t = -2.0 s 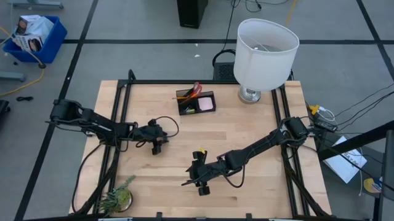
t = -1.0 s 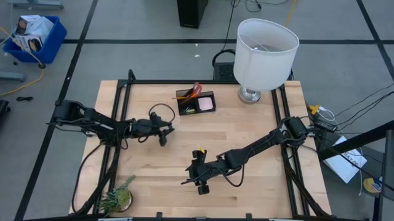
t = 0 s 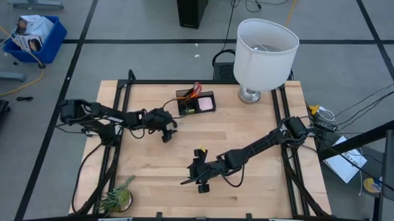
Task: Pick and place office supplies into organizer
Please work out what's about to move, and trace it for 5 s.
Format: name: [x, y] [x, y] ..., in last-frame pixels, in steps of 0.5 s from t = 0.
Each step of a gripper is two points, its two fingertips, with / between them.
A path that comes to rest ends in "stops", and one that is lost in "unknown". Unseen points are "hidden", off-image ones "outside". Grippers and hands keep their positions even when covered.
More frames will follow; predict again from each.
robot's left gripper: [174, 121]/[177, 130] [175, 123]/[178, 134] [175, 128]/[177, 132] [178, 130]/[178, 130] [179, 130]/[179, 132] [174, 126]/[177, 134] [170, 130]/[173, 143] [169, 132]/[171, 141] [170, 133]/[172, 139] [173, 133]/[174, 139] [177, 124]/[179, 129]

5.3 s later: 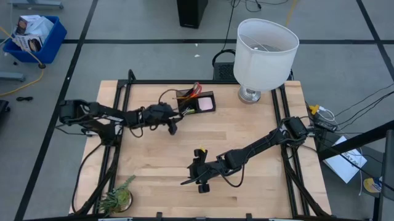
robot's left gripper: [179, 115]/[182, 119] [183, 107]/[185, 111] [180, 105]/[184, 110] [186, 118]/[188, 122] [182, 142]/[181, 148] [169, 145]/[168, 151] [161, 138]/[160, 144] [153, 134]/[151, 140] [151, 128]/[151, 134] stops
robot's right gripper: [188, 177]/[187, 169] [188, 177]/[187, 169] [187, 177]/[186, 168] [188, 177]/[187, 169] [200, 170]/[199, 162] [217, 159]/[216, 151] [225, 149]/[223, 141] [242, 143]/[240, 135] stops

